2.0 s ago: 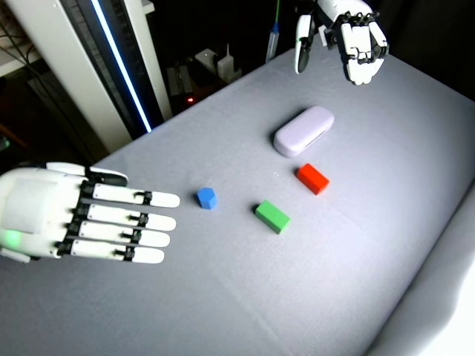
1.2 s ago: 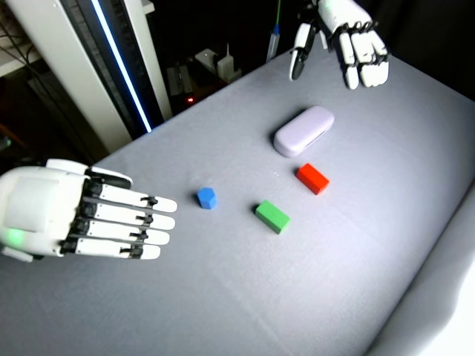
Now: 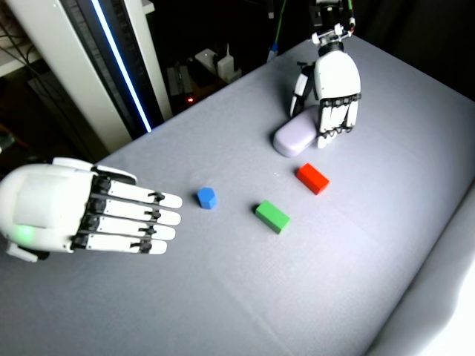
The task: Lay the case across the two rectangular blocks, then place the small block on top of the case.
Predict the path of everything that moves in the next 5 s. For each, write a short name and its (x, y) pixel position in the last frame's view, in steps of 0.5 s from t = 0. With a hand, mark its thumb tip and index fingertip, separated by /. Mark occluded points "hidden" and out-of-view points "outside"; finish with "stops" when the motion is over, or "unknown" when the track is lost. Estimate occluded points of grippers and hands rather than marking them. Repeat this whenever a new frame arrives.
lavender case: (304, 131) (302, 132) (309, 136) (305, 157) (295, 177) (293, 182) (295, 184) (295, 187) stops
left robot hand: (136, 182)/(181, 202) (135, 181)/(180, 202) (136, 182)/(180, 202) (136, 183)/(180, 203) (137, 183)/(182, 203) (138, 183)/(183, 202) (139, 184)/(184, 202) (139, 185)/(184, 202) (139, 186)/(183, 203) (139, 185)/(184, 203) (150, 178)/(197, 189)
right robot hand: (292, 116)/(321, 147) (292, 119)/(318, 146) (298, 124)/(331, 151) (295, 143)/(332, 174) (286, 161)/(318, 196) (285, 164)/(315, 200) (287, 166)/(316, 202) (286, 168)/(316, 205) (284, 168)/(316, 207) (281, 160)/(322, 205) (281, 113)/(337, 132)

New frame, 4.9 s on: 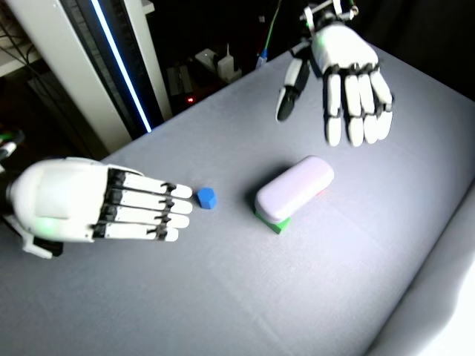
left robot hand: (143, 178)/(191, 192) (175, 176)/(220, 177) (184, 182)/(220, 184) (193, 188)/(220, 190) (198, 192)/(221, 194) (197, 193)/(221, 195) (197, 194)/(222, 195) (197, 194)/(221, 194) stops
right robot hand: (279, 120)/(333, 145) (288, 84)/(351, 80) (286, 84)/(349, 82) (284, 85)/(347, 85) (283, 85)/(346, 86) stops

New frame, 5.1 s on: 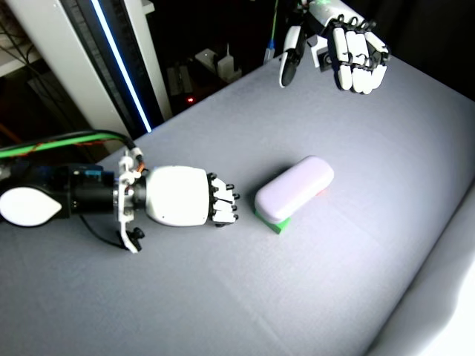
left robot hand: (197, 192)/(220, 191) (197, 191)/(218, 190) (198, 193)/(215, 191) (202, 189)/(219, 188) (234, 182)/(254, 181) (269, 180)/(288, 178) (277, 181)/(296, 179) (280, 183)/(298, 181) (282, 186)/(299, 184) (281, 186)/(300, 185) (280, 186)/(316, 186)
right robot hand: (283, 86)/(345, 89) (281, 87)/(344, 90) (281, 88)/(344, 90) (280, 88)/(344, 91) (281, 89)/(344, 94) (282, 92)/(341, 99) stops

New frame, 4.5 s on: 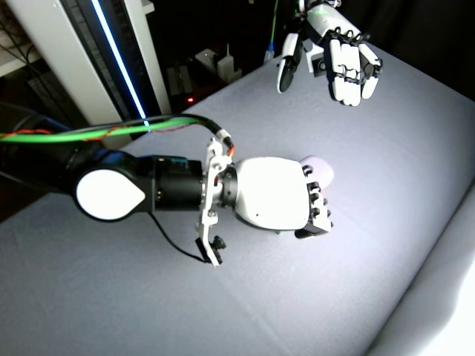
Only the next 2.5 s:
left robot hand: (281, 186)/(300, 185) (280, 186)/(316, 186) (279, 187)/(331, 187) (278, 186)/(341, 186) (270, 199)/(335, 205) (255, 205)/(335, 217)

